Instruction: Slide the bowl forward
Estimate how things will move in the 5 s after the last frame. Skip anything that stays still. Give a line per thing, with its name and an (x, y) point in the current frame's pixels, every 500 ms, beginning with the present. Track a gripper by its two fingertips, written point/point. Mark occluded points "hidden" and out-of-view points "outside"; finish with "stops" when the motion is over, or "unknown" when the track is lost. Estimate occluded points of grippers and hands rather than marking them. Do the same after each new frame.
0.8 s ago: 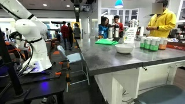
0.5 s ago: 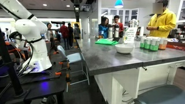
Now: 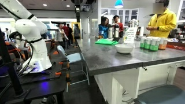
white bowl: (125, 49) (125, 49) (125, 49) (125, 49) (125, 49) (125, 49) (125, 49) (124, 48) (116, 48) (101, 48) (92, 48)
gripper: (79, 17)/(79, 22) (98, 22)/(95, 25) (110, 38)/(107, 36) (116, 46)/(114, 42) (118, 50)/(119, 46) (116, 49)/(121, 46) (116, 52)/(119, 50) (119, 51)/(120, 51) (114, 50)/(115, 50) (100, 52)/(100, 51) (91, 52)/(91, 52)

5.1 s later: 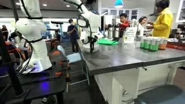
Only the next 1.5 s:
gripper: (91, 52)/(91, 52) (93, 51)/(93, 51) (93, 52)/(92, 50) (92, 45)/(90, 44)

